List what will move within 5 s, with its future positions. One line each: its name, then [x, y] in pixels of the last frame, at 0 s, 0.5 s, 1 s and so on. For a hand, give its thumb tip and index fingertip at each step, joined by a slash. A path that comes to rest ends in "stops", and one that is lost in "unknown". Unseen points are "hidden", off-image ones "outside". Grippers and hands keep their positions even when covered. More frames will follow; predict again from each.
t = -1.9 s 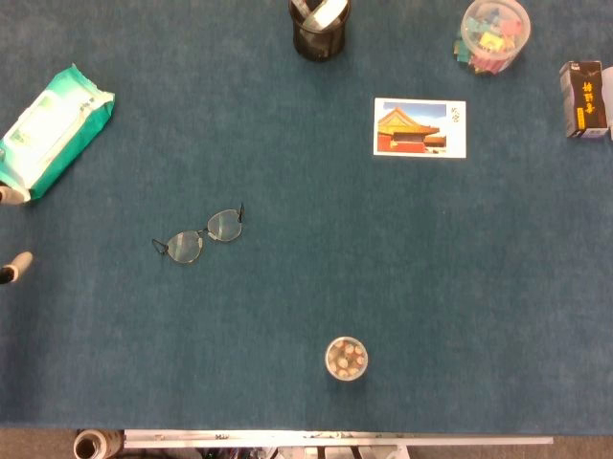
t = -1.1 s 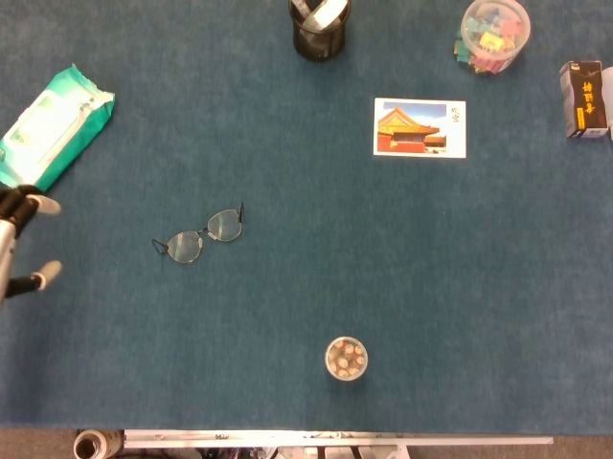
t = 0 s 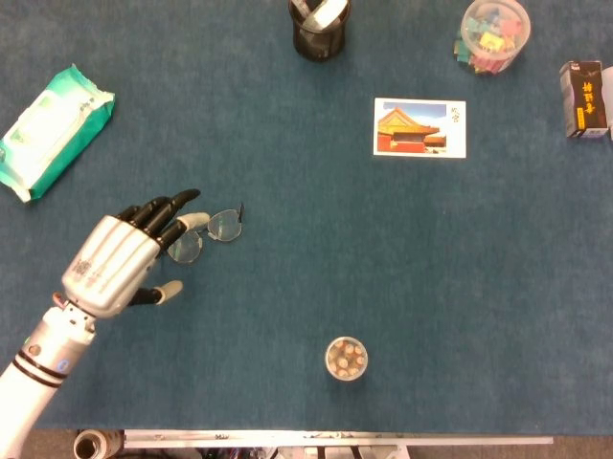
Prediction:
thin-framed eyeglasses: [202, 234] [202, 234] [202, 234] [202, 234] [197, 233] [183, 233] [167, 231] stops
five-fingered robot hand: [181, 284]/[208, 218] [194, 268]/[219, 201] [187, 247]/[205, 180] [176, 234]/[180, 199] [156, 229]/[148, 211] [129, 221]/[120, 201] [125, 221]/[119, 194] [118, 221]/[112, 182] [83, 198]/[72, 162] [102, 202]/[92, 166] [115, 207]/[105, 171]

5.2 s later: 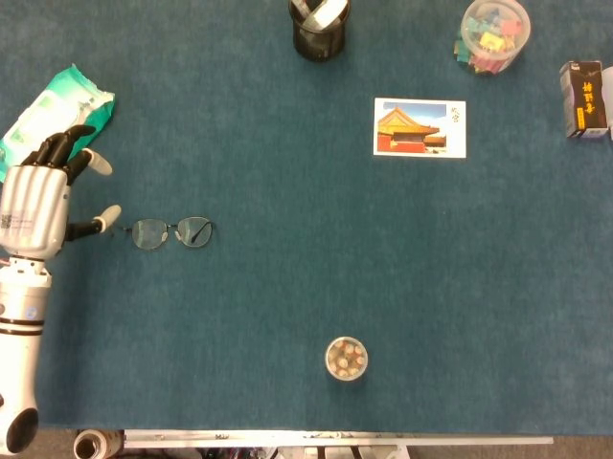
thin-framed eyeglasses: [169, 232] [170, 240] [164, 246] [156, 247] [150, 247] stops
five-fingered robot hand: [119, 208]/[109, 172] [145, 217]/[137, 182] [165, 232]/[162, 198] [175, 243]/[173, 210] [177, 246]/[177, 214] [154, 240]/[154, 207] [129, 246]/[127, 200] [136, 270]/[137, 206] [154, 273]/[160, 208] [154, 255]/[158, 191] [144, 240]/[148, 176]

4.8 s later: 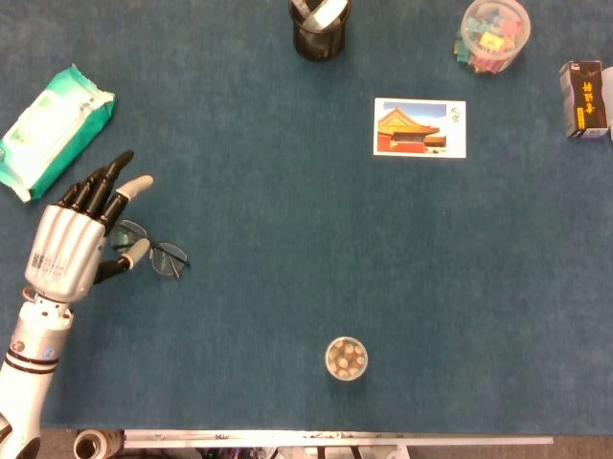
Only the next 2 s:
five-fingered robot hand: [147, 241]/[151, 179] [138, 239]/[142, 172] [136, 238]/[141, 173] [138, 242]/[147, 178] [137, 244]/[143, 177]

